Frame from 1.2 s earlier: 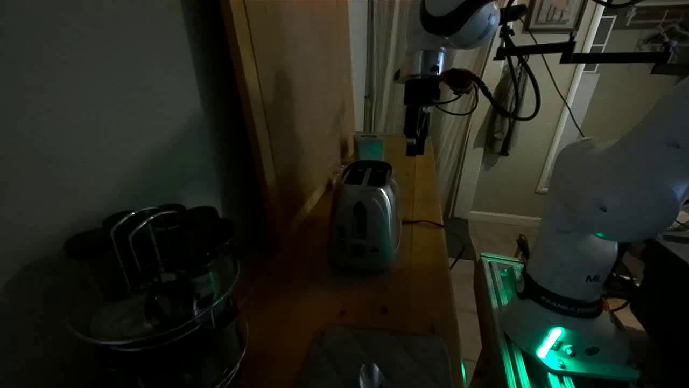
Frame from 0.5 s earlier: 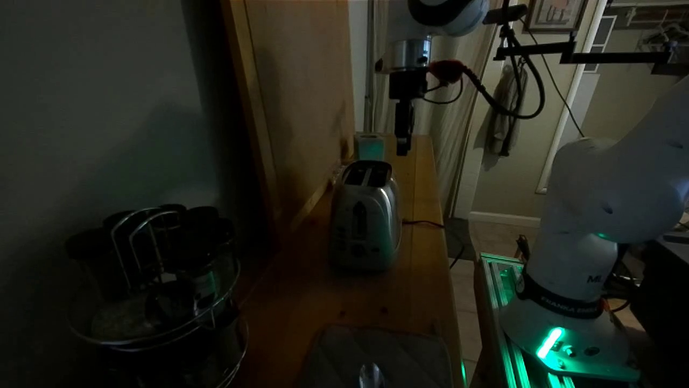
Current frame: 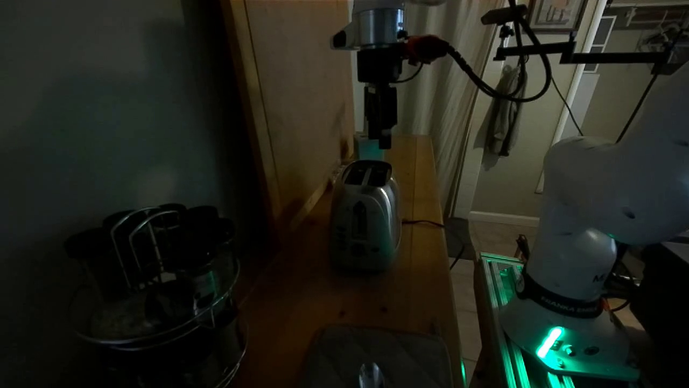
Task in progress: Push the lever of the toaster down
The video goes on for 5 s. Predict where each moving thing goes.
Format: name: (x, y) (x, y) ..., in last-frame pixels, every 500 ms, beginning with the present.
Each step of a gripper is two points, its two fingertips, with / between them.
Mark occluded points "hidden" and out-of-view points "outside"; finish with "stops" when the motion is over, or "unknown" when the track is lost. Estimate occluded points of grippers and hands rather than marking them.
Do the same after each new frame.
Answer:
black toaster lever: (360, 212) (360, 212) (360, 212) (360, 212) (360, 212) (360, 212) (360, 212) (360, 213) (359, 220) (358, 230) (358, 233)
gripper: (374, 138)/(384, 148) (357, 156)/(382, 165) (351, 169)/(388, 177) (343, 169)/(382, 177) (350, 186)/(377, 190) (368, 203)/(370, 203) (362, 201)/(364, 201) (360, 206)/(362, 206) (359, 214)/(360, 214) (357, 226)/(359, 226) (357, 231)/(359, 231)

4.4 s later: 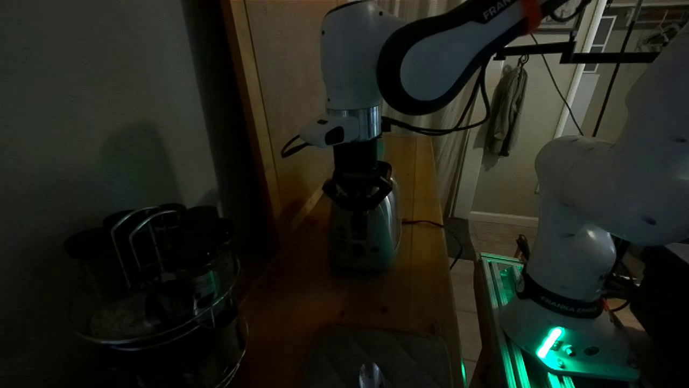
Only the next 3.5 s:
gripper: (358, 224)/(359, 224) (357, 231)/(359, 231) (357, 233)/(358, 234) (357, 234)/(358, 234) (357, 234)/(358, 234) (357, 232)/(359, 232) (351, 227)/(375, 226) (340, 204)/(387, 201)

